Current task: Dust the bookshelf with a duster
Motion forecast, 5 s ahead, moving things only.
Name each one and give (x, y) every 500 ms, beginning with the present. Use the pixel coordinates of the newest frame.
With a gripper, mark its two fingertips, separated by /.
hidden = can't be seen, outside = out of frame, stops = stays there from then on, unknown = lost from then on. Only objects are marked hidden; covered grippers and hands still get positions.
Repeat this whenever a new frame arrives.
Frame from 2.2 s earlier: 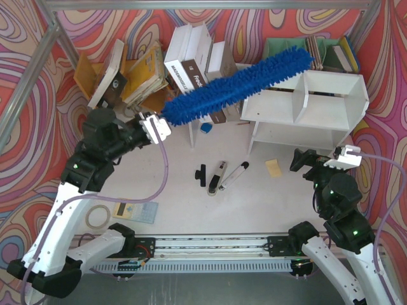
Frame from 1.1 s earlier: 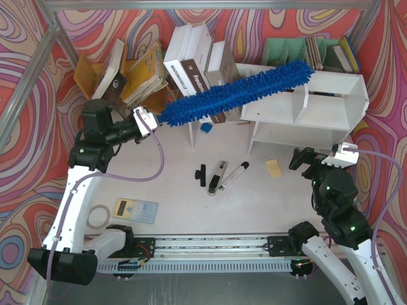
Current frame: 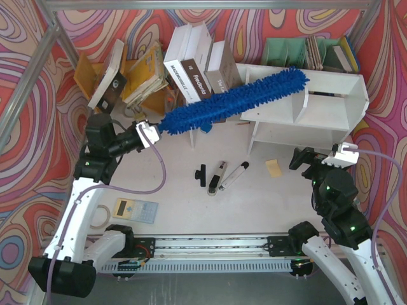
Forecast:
blue microfiber duster: (228, 104) (228, 106) (233, 122) (234, 107) (230, 120) (230, 113) (229, 105) (229, 115) (226, 109) (224, 104) (222, 97)
robot's left gripper: (160, 125)/(163, 132) (159, 115)/(162, 122) (168, 140)/(171, 146) (166, 127)/(169, 134) (167, 137)/(170, 143) (165, 127)/(168, 133) (164, 129)/(167, 136) (161, 127)/(163, 134) (149, 112)/(152, 119) (158, 132)/(161, 139) (151, 112)/(155, 119)

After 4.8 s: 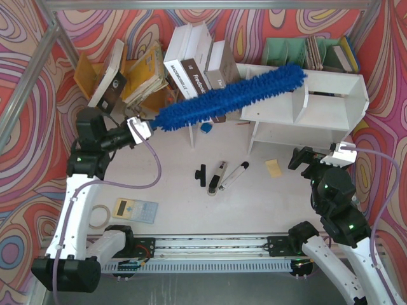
blue microfiber duster: (222, 100) (221, 92) (228, 125) (228, 126) (228, 126) (228, 126) (231, 101) (230, 124) (230, 98) (193, 57) (134, 40)
robot's left gripper: (154, 121)/(157, 128) (151, 112)/(154, 119) (164, 141)/(166, 148) (161, 132)/(164, 139) (160, 127)/(162, 133) (166, 144)/(168, 150) (160, 122)/(164, 129) (167, 144)/(169, 150) (166, 133)/(170, 139) (154, 119)/(160, 124) (132, 112)/(139, 112)

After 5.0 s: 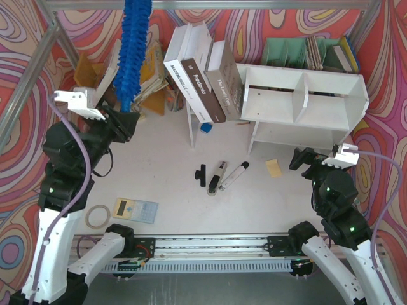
blue microfiber duster: (134, 40) (145, 60) (172, 83) (150, 84) (137, 73) (153, 64) (173, 46) (189, 63) (183, 71) (188, 68) (191, 77)
white Mademoiselle book: (188, 74) (188, 74) (196, 73) (206, 74) (210, 75) stops
brown Fredonia book: (202, 72) (203, 72) (213, 73) (222, 74) (225, 74) stops
grey The Lonely Ones book: (225, 80) (225, 80) (232, 80) (238, 81) stops
robot's left gripper: (132, 112)/(139, 112) (141, 134)/(147, 133) (164, 148)/(169, 148) (149, 149)/(154, 148) (138, 144)/(144, 142) (147, 139)/(153, 139) (159, 120)/(164, 121) (178, 134)/(184, 134) (183, 140)/(188, 138) (190, 135)/(196, 133) (191, 141)/(197, 139)

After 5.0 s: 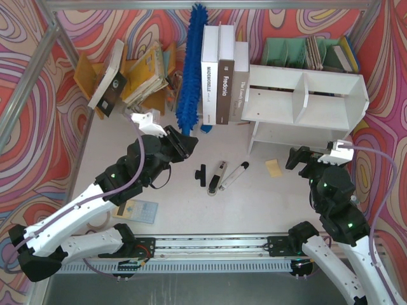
blue microfiber duster: (191, 76) (191, 77) (194, 72) (184, 63) (172, 58) (167, 66) (172, 92) (178, 119) (177, 123) (183, 138) (184, 140)
robot's left gripper: (192, 140)/(197, 138) (188, 135)/(194, 134) (192, 138)/(197, 137) (187, 142)/(192, 140) (157, 116)/(163, 116) (163, 143)/(169, 143) (168, 167)/(174, 167) (174, 184)/(179, 184) (169, 168)/(174, 168) (176, 185)/(181, 184) (178, 189)/(183, 187)

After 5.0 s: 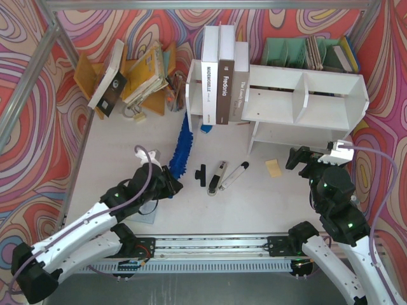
blue microfiber duster: (184, 140) (177, 111) (175, 100) (173, 98) (167, 97) (154, 94) (158, 72) (173, 51) (226, 57) (260, 66) (275, 76)
robot's left gripper: (178, 186)/(183, 185) (170, 167)/(175, 166) (163, 159)/(169, 158) (160, 158)/(166, 158) (163, 158)/(169, 159) (146, 157)/(153, 156) (148, 147)/(154, 147) (161, 131)/(166, 133) (193, 136)/(197, 139) (219, 143)/(224, 147) (238, 150)/(245, 153)
robot's right gripper: (294, 149)/(318, 153) (294, 149)/(318, 153) (294, 149)/(318, 153) (294, 149)/(318, 153) (294, 149)/(318, 153) (294, 148)/(318, 153) (291, 144)/(314, 148) (285, 129)/(307, 131) (280, 128)/(300, 130) (282, 127)/(303, 129) (284, 128)/(305, 131)

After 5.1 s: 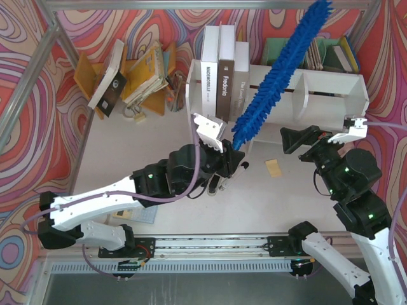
blue microfiber duster: (279, 78) (253, 80) (241, 76) (252, 75) (258, 87) (271, 93) (292, 104) (271, 89) (272, 95) (290, 103) (308, 117)
white Mademoiselle book: (210, 75) (206, 75) (189, 74) stops
brown Fredonia book: (226, 74) (222, 74) (205, 73) (202, 73) stops
grey The Lonely Ones book: (240, 81) (237, 81) (227, 80) stops
robot's left gripper: (238, 150)/(245, 153) (228, 149)/(235, 151) (216, 147)/(223, 148) (226, 143)/(233, 145) (231, 145)/(239, 147) (239, 150)/(246, 153) (254, 160)/(261, 165) (232, 145)/(239, 149) (238, 146)/(245, 150) (249, 149)/(255, 154) (260, 152)/(266, 158)
robot's right gripper: (284, 128)/(305, 132) (283, 131)/(305, 135) (282, 132)/(303, 136) (282, 131)/(303, 134) (290, 130)/(312, 135) (305, 129)/(328, 136) (319, 129)/(342, 139) (309, 137)/(333, 147) (311, 147)/(335, 157) (322, 150)/(345, 162) (330, 152)/(352, 166)

